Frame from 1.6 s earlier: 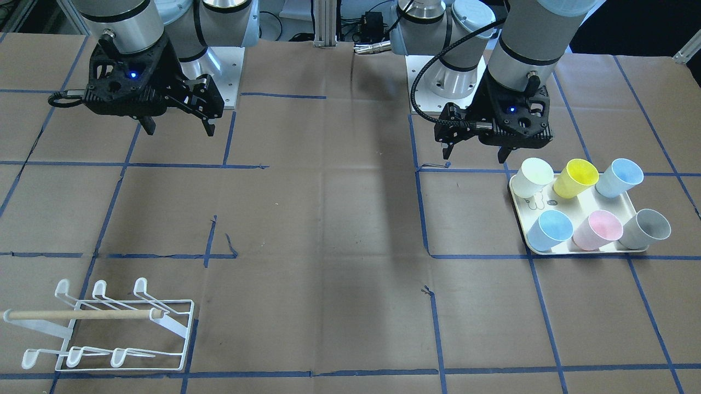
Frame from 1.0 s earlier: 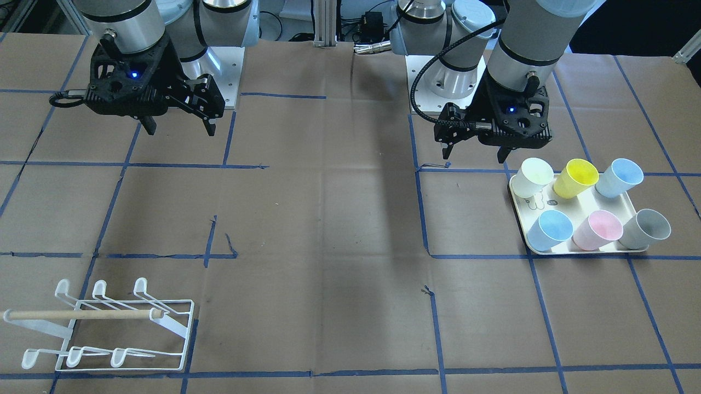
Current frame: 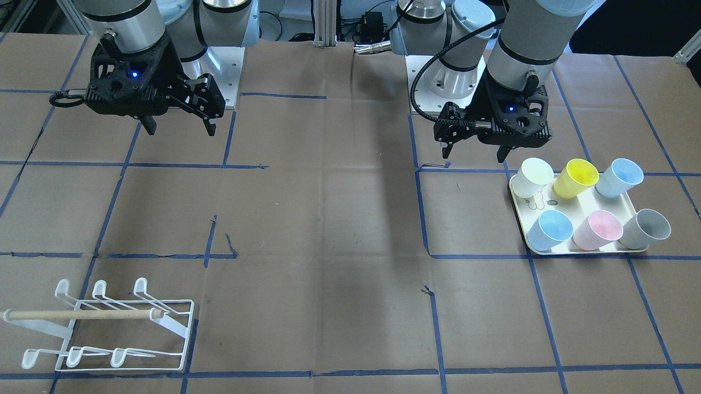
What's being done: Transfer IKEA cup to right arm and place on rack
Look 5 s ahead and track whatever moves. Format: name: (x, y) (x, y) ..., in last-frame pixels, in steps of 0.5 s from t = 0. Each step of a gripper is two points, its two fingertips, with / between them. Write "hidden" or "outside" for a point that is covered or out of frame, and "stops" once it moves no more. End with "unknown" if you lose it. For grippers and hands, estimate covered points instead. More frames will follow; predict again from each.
light blue cup: (550, 230) (550, 230) (550, 230) (550, 230) (550, 230) (550, 230) (550, 230) (550, 230) (550, 230) (556, 229) (565, 227)
robot's left gripper: (496, 160)/(447, 156) (503, 160)/(454, 157) (545, 166)/(496, 164) (594, 177)/(547, 173) (598, 189)/(553, 185) (587, 207)/(545, 204) (571, 223)/(531, 220) (555, 225)/(519, 223) (554, 224)/(518, 223) (546, 227)/(525, 226) (548, 224)/(547, 224)
robot's right gripper: (211, 132)/(157, 131) (212, 132)/(158, 131) (212, 132)/(158, 132) (212, 133)/(158, 132) (212, 133)/(158, 132) (212, 133)/(158, 132) (212, 134)/(158, 133) (213, 134)/(159, 133) (213, 134)/(159, 133) (215, 148)/(162, 146) (237, 174)/(195, 166)

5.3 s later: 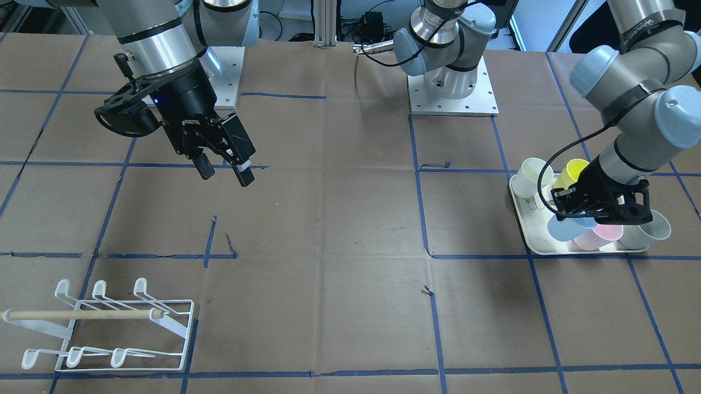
light blue cup: (571, 225) (577, 226) (584, 227) (537, 243) (490, 260) (446, 252) (403, 233) (373, 219) (349, 206) stops
robot's left gripper: (560, 217)/(559, 217) (575, 209)/(574, 209) (568, 215)/(567, 215) (536, 238)/(535, 237) (486, 241)/(485, 240) (431, 232)/(430, 231) (395, 214)/(394, 213) (367, 194)/(366, 193) (349, 185)/(348, 184) stops
robot's right gripper: (248, 182)/(212, 176) (263, 186)/(240, 186) (272, 171)/(259, 179) (274, 166)/(268, 179) (284, 169)/(283, 183) (283, 180)/(291, 185) (284, 184)/(293, 187) (281, 198)/(289, 198) (297, 197)/(301, 200) (313, 195)/(313, 199) (326, 196)/(323, 200)

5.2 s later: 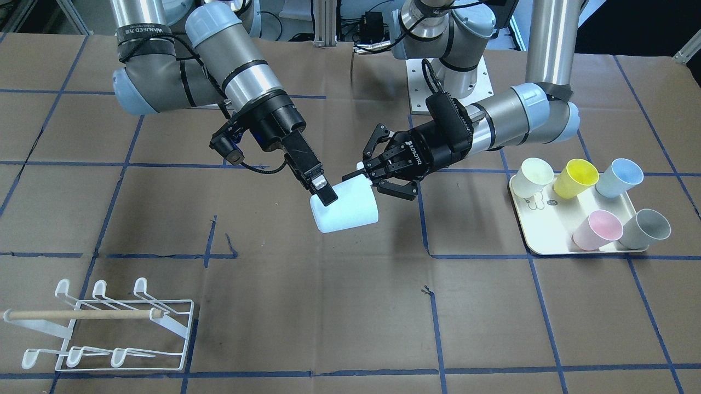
light blue cup: (345, 206) (345, 206) (345, 206) (346, 205) (346, 205) (346, 206) (341, 210) (316, 224) (227, 262) (158, 297) (119, 330)
robot's left gripper: (344, 185)/(343, 183) (344, 185)/(343, 183) (344, 184)/(343, 183) (344, 185)/(343, 182) (355, 201)/(341, 171) (383, 214)/(356, 165) (442, 239)/(407, 193) (481, 279)/(435, 242) (492, 302)/(438, 280) (509, 234)/(453, 224) (506, 176)/(455, 170)
robot's right gripper: (331, 202)/(328, 205) (339, 212)/(334, 213) (341, 216)/(337, 216) (343, 217)/(339, 217) (343, 217)/(339, 217) (344, 217)/(340, 217) (338, 223)/(331, 225) (295, 247)/(279, 252) (228, 275)/(199, 282) (172, 302)/(134, 308) (129, 345)/(82, 350)

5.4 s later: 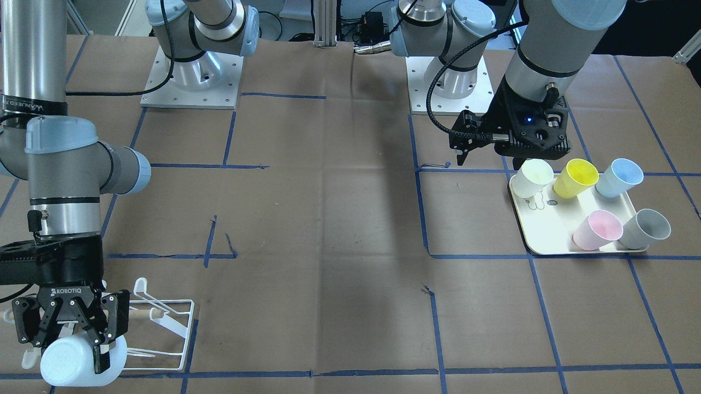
light blue cup: (83, 359) (99, 357) (114, 356) (124, 355) (128, 355) stops
white cup: (532, 177) (532, 177) (532, 177) (532, 177) (532, 177) (532, 177) (533, 179) (534, 182) (534, 185) (559, 191) (584, 198)
robot's left gripper: (513, 167)/(462, 163) (545, 161)/(500, 160) (575, 153)/(536, 152) (572, 156)/(536, 156) (558, 169)/(523, 169) (541, 175)/(508, 175) (536, 176)/(504, 176) (530, 177)/(513, 177) (525, 179)/(524, 179) (548, 183)/(547, 183) (569, 188)/(568, 188)
robot's right gripper: (98, 371)/(52, 373) (106, 372)/(62, 374) (122, 367)/(79, 369) (138, 362)/(82, 365) (130, 365)/(70, 369) (126, 347)/(57, 354) (161, 294)/(94, 304) (207, 246)/(166, 260) (235, 216)/(223, 233) (232, 197)/(235, 220) (228, 193)/(232, 218)

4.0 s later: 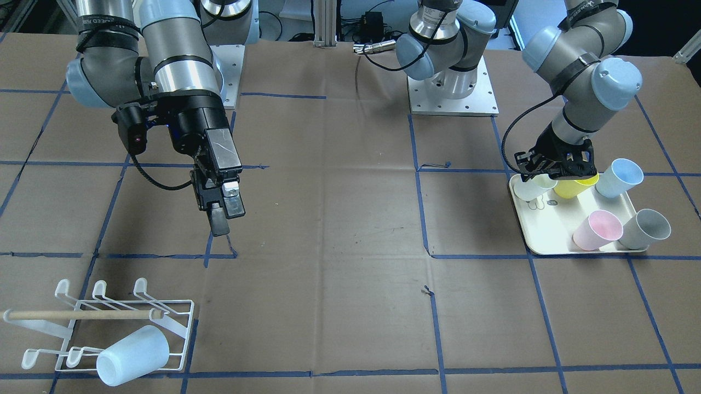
white cup: (535, 185) (560, 192) (585, 198) (573, 230) (544, 273) (503, 291) (442, 276) (382, 261) (365, 252) (358, 246) (355, 243)
robot's left gripper: (526, 179)/(525, 179) (548, 183)/(547, 183) (570, 188)/(569, 189) (582, 214)/(580, 214) (537, 256)/(536, 255) (510, 272)/(509, 271) (444, 251)/(443, 249) (378, 235)/(377, 233) (363, 226)/(362, 225) (359, 221)/(358, 219) (356, 218)/(355, 217)
robot's right gripper: (235, 215)/(224, 232) (231, 197)/(235, 219) (228, 193)/(232, 218) (229, 193)/(238, 216) (229, 193)/(239, 215) (239, 198)/(247, 216) (247, 203)/(254, 218) (254, 211)/(261, 220) (254, 217)/(261, 224) (265, 229)/(268, 228) (294, 222)/(292, 221)

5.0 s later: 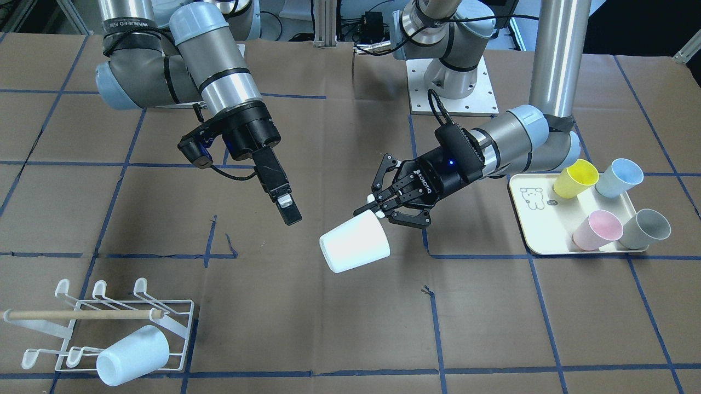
white cup: (355, 243) (355, 243) (355, 243) (355, 243) (355, 243) (355, 243) (355, 243) (355, 242) (355, 241) (351, 243) (340, 250)
robot's left gripper: (356, 218)/(355, 217) (356, 219)/(355, 217) (356, 219)/(355, 217) (356, 218)/(355, 217) (356, 218)/(355, 217) (356, 218)/(355, 217) (356, 218)/(355, 216) (356, 217)/(355, 216) (357, 219)/(354, 214) (367, 231)/(349, 200) (398, 244)/(369, 197)
robot's right gripper: (295, 221)/(293, 221) (319, 217)/(312, 215) (342, 225)/(332, 221) (350, 242)/(339, 235) (353, 255)/(341, 245) (356, 256)/(343, 246) (357, 255)/(344, 245) (358, 256)/(346, 247) stops

